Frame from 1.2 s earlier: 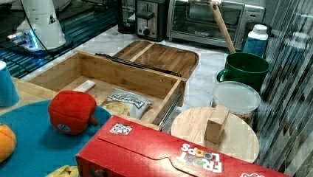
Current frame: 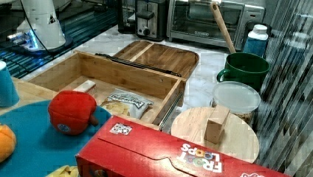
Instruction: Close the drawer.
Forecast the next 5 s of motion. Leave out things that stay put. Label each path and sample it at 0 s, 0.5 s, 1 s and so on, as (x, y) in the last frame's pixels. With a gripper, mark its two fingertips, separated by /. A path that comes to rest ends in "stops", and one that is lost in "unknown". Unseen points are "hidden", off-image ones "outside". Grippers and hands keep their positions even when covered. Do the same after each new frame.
wooden drawer with black handle: (109, 90) (109, 90) (109, 90) (109, 90) (109, 90) (109, 90) (109, 90) (108, 91) (104, 94) (89, 110) (74, 127)
black robot gripper: outside outside (145, 30)/(147, 28) (147, 36)/(149, 34) (150, 46)/(152, 44) (148, 54)/(150, 52) (142, 60)/(144, 59) (137, 66)/(139, 65) (136, 69)/(138, 68) (126, 86)/(128, 84) (116, 102)/(119, 100)

